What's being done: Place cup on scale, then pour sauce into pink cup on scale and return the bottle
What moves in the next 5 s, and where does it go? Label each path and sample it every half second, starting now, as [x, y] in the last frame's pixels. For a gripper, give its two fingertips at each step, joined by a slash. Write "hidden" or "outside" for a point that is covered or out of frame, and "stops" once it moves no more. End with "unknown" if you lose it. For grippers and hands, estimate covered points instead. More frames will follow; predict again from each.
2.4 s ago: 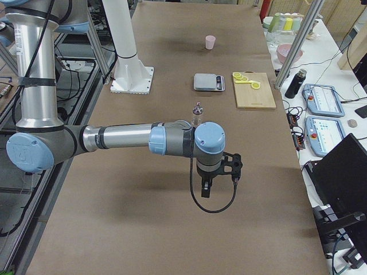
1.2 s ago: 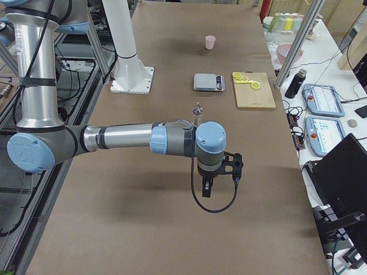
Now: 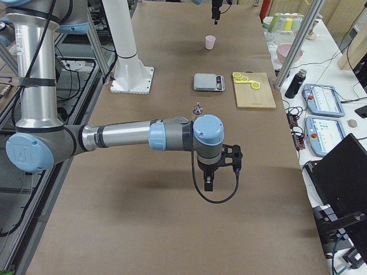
robot's left gripper: [211, 22]/[213, 27] [210, 28]/[212, 34] [210, 30]/[212, 35] [209, 31]/[211, 36] [208, 33]/[210, 38] [207, 34]/[209, 39] [206, 36]/[208, 40] [207, 38]/[207, 40] [207, 40]/[207, 40] [207, 39]/[207, 39] [209, 37]/[209, 37]
robot's right gripper: [209, 165]/[209, 186] [200, 167]/[203, 187] [198, 163]/[202, 183] [198, 160]/[202, 180] [198, 153]/[204, 171] [196, 146]/[203, 162] [193, 147]/[203, 162] [198, 139]/[211, 150] [199, 128]/[212, 138] [194, 121]/[207, 131] [192, 120]/[204, 129]

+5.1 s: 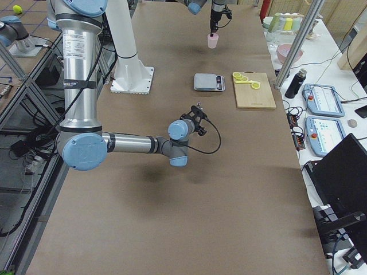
pink plastic cup: [213, 41] [215, 47] [213, 54] [211, 62] [210, 69] [210, 72] [209, 73] [209, 74] [209, 75] [209, 77] hidden
clear glass sauce bottle with metal spout: [197, 118] [197, 118] [197, 118] [197, 118] [198, 118] [201, 117] [206, 114] [210, 110] [213, 104] [215, 97] [215, 90]
robot's left gripper: [210, 37]/[210, 38] [211, 43]/[211, 43] [212, 52]/[212, 52] [206, 59]/[206, 60] [207, 66]/[207, 66] [206, 69]/[206, 69] [205, 70]/[205, 70] [205, 71]/[205, 71] [205, 72]/[205, 72] [203, 65]/[209, 71] [204, 49]/[209, 55]
robot's right gripper: [191, 119]/[203, 128] [190, 117]/[202, 126] [191, 115]/[202, 124] [192, 113]/[204, 122] [194, 114]/[204, 121] [195, 115]/[204, 121] [199, 114]/[208, 120] [209, 107]/[218, 113] [211, 99]/[220, 103] [211, 94]/[220, 99] [213, 89]/[221, 93]

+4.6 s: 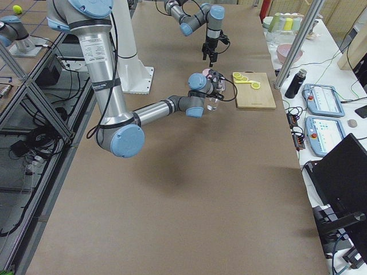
clear glass sauce bottle with metal spout: [216, 96] [215, 89] [209, 86] [206, 87] [203, 89] stops
robot's left gripper: [203, 63]/[209, 69] [205, 46]/[209, 53] [210, 35]/[214, 41] [216, 25]/[218, 31] [220, 14]/[222, 21] [222, 4]/[223, 11] outside/[221, 4] outside/[221, 2] outside outside outside
robot's right gripper: [212, 94]/[220, 99] [213, 88]/[221, 92] [207, 84]/[215, 87] [203, 88]/[211, 90] [201, 89]/[209, 91] [201, 88]/[209, 90] [203, 87]/[211, 88] [205, 86]/[213, 86] [204, 87]/[212, 87] [201, 89]/[209, 88] [199, 89]/[207, 88]

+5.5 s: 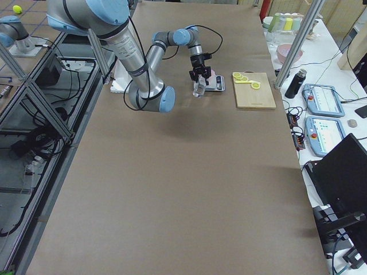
robot's right gripper: [199, 88]/[207, 86] [198, 88]/[207, 86] [198, 89]/[206, 87] [199, 87]/[207, 84] [198, 86]/[207, 83] [197, 86]/[206, 83] [196, 86]/[204, 83] [195, 87]/[204, 83] [196, 84]/[204, 81] [196, 82]/[204, 80] [201, 80]/[210, 79]

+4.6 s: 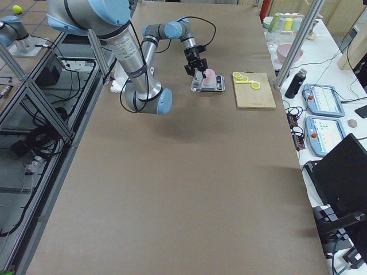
clear glass sauce bottle with metal spout: [197, 80] [204, 80] [209, 81] [213, 89] [217, 102] [219, 114] [215, 124] [210, 133] [207, 140] [206, 144] [206, 146]
robot's right gripper: [196, 81]/[205, 79] [202, 80]/[211, 79] [207, 80]/[216, 81] [210, 87]/[219, 89] [216, 100]/[226, 104] [215, 109]/[225, 114] [211, 120]/[222, 125] [206, 129]/[217, 134] [204, 137]/[214, 143] [202, 142]/[212, 148] [203, 143]/[213, 149]

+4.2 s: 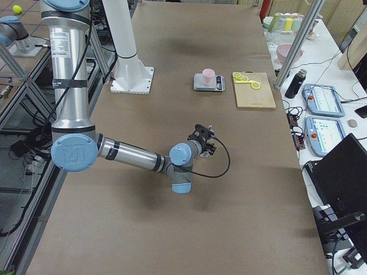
robot's right gripper: [203, 139]/[213, 145] [202, 143]/[212, 149] [203, 143]/[213, 149] [202, 143]/[212, 150] [202, 143]/[212, 149] [199, 142]/[213, 151] [197, 142]/[210, 152] [195, 144]/[207, 156] [193, 153]/[203, 168] [203, 163]/[208, 181] [222, 173]/[224, 193]

